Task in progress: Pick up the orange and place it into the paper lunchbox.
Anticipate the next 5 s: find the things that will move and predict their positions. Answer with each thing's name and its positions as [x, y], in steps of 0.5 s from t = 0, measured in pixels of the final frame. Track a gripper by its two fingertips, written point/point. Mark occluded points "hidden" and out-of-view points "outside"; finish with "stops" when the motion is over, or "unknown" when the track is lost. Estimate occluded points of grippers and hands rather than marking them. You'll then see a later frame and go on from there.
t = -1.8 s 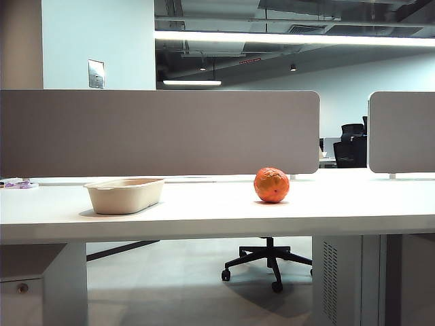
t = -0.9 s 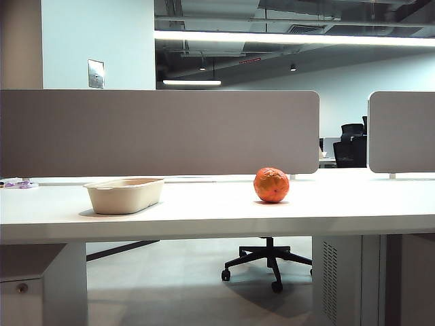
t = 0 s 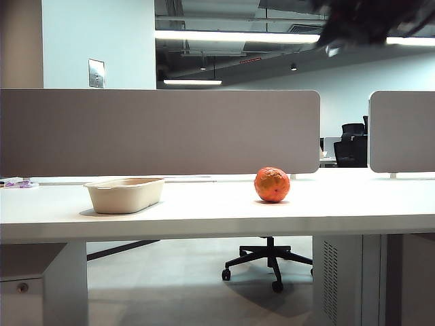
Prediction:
orange: [272, 185] [272, 185] [272, 173] [273, 155] [246, 142] [192, 131] [138, 144] [123, 178] [117, 188] stops
robot's left gripper: outside outside outside [46, 15]/[46, 15] [28, 5]/[28, 5] [32, 2]/[32, 2] [32, 2]/[32, 2] [32, 2]/[32, 2] [32, 2]/[32, 2] [34, 1]/[34, 1] [36, 1]/[36, 1]
robot's right gripper: [312, 46]/[326, 49] [247, 136]/[279, 138] [253, 183]/[286, 183] [254, 156]/[279, 157] [231, 141]/[256, 143] [160, 123]/[188, 127] [114, 146]/[144, 148] [110, 159]/[144, 160] [146, 111]/[148, 112] [176, 90]/[177, 91] [196, 68]/[197, 69]

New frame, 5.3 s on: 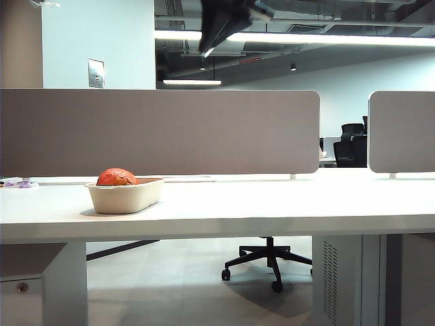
robot's left gripper: outside outside outside outside [53, 4]/[53, 4] [26, 41]/[26, 41] outside outside outside outside outside
robot's right gripper: [203, 49]/[205, 49] [240, 9]/[242, 10] outside outside outside outside outside outside outside outside outside

